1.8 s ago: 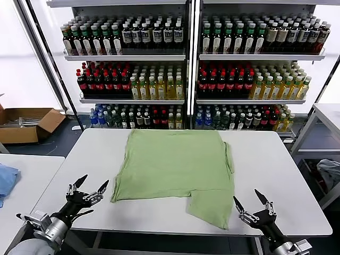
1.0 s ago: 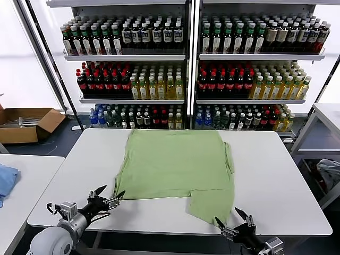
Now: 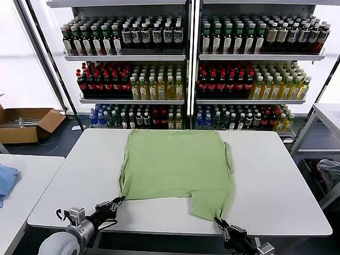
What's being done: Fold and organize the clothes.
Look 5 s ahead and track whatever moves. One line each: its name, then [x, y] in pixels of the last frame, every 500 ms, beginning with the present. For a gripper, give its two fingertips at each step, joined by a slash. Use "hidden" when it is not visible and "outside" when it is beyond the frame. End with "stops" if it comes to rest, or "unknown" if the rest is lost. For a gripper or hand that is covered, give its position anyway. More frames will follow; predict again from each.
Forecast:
light green shirt: [178, 168] [179, 171] [178, 176] [179, 171] [179, 164] [176, 161] [176, 161] [176, 161] [175, 166] [172, 173] [170, 184]
robot's left gripper: [124, 197]/[126, 198] [126, 195]/[127, 195] [120, 196]/[121, 196] [120, 186]/[121, 186] [122, 169]/[123, 169] [121, 163]/[124, 163] [111, 167]/[124, 168] [115, 175]/[129, 177] [122, 181]/[126, 181] [115, 193]/[116, 193] [105, 204]/[108, 205]
robot's right gripper: [215, 216]/[214, 217] [219, 216]/[218, 216] [223, 217]/[222, 218] [226, 186]/[224, 187] [221, 162]/[220, 163] [218, 152]/[213, 154] [232, 168]/[216, 173] [230, 185]/[218, 188] [224, 191]/[222, 191] [224, 203]/[222, 203] [234, 206]/[225, 209]

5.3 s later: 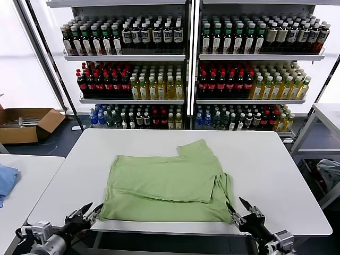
light green shirt: [169, 186] [169, 186] [169, 186] [169, 186] [169, 186] [169, 186] [169, 185] [168, 187] [169, 191] [169, 196] [169, 199]
robot's left gripper: [93, 202]/[104, 203] [91, 180]/[109, 183] [99, 164]/[115, 167] [106, 154]/[122, 157] [116, 155]/[128, 157] [121, 159]/[125, 160] [121, 156]/[122, 156] [116, 150]/[117, 150] [114, 164]/[115, 164] [111, 183]/[113, 183] [97, 182]/[112, 184]
robot's right gripper: [241, 192]/[225, 196] [230, 155]/[213, 160] [220, 139]/[205, 143] [212, 141]/[197, 145] [204, 144]/[194, 147] [198, 146]/[196, 147] [198, 139]/[197, 139] [203, 143]/[202, 143] [214, 165]/[212, 165] [231, 180]/[223, 182] [267, 187]/[247, 189]

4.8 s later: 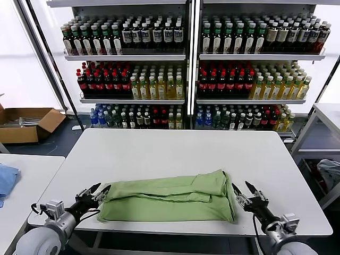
light green shirt: [169, 199] [169, 199] [169, 199] [166, 198] [150, 196] [122, 189] [119, 187] [127, 190] [129, 192] stops
robot's left gripper: [102, 182]/[111, 184] [97, 190]/[117, 190] [106, 200]/[119, 200] [113, 200]/[114, 200] [87, 184]/[89, 184] [54, 155]/[56, 156] [94, 153]/[96, 153] [130, 171]/[132, 171] [153, 185]/[161, 185] [150, 187]/[169, 188] [107, 172]/[126, 173]
robot's right gripper: [252, 184]/[237, 186] [277, 190]/[255, 192] [278, 189]/[256, 192] [276, 185]/[254, 188] [275, 181]/[253, 185] [277, 181]/[255, 185] [279, 185]/[256, 188] [277, 189]/[255, 192] [273, 187]/[251, 191] [277, 188]/[254, 191] [275, 191]/[253, 194]

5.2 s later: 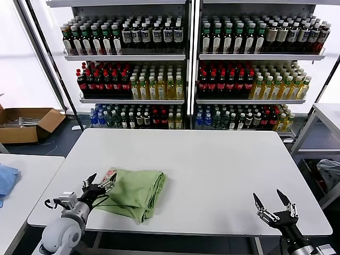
light green shirt: [129, 193] [131, 193] [133, 193] [132, 192] [79, 182] [61, 173] [99, 177] [136, 181] [146, 185] stops
robot's left gripper: [98, 173]/[117, 173] [96, 182]/[114, 180] [108, 183]/[118, 182] [110, 182]/[111, 181] [54, 166]/[56, 165] [48, 151]/[50, 150] [119, 162]/[121, 162] [156, 165]/[160, 164] [143, 162]/[157, 159] [108, 155]/[127, 152] [101, 153]/[120, 150]
robot's right gripper: [275, 191]/[253, 194] [274, 190]/[252, 193] [275, 189]/[253, 193] [276, 187]/[254, 191] [273, 185]/[251, 189] [276, 189]/[253, 191] [282, 194]/[259, 196] [278, 195]/[254, 197] [227, 182]/[208, 184] [178, 188]/[163, 193] [172, 191]/[168, 193]

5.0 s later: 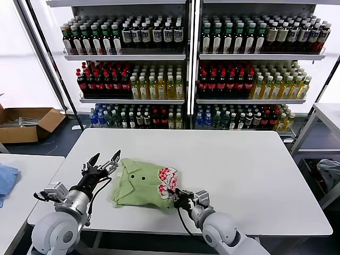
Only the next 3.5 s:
light green shirt: [145, 184] [162, 185] [179, 185] [192, 186] stops
robot's left gripper: [101, 153]/[120, 150] [101, 152]/[121, 150] [105, 153]/[124, 150] [106, 155]/[125, 152] [106, 155]/[125, 153] [103, 157]/[122, 156] [100, 160]/[119, 159] [94, 163]/[115, 164]
robot's right gripper: [172, 191]/[168, 193] [209, 188]/[208, 188] [230, 178]/[220, 182] [205, 172]/[187, 177] [199, 168]/[181, 173] [237, 156]/[216, 159] [262, 175]/[240, 178] [267, 177]/[243, 181]

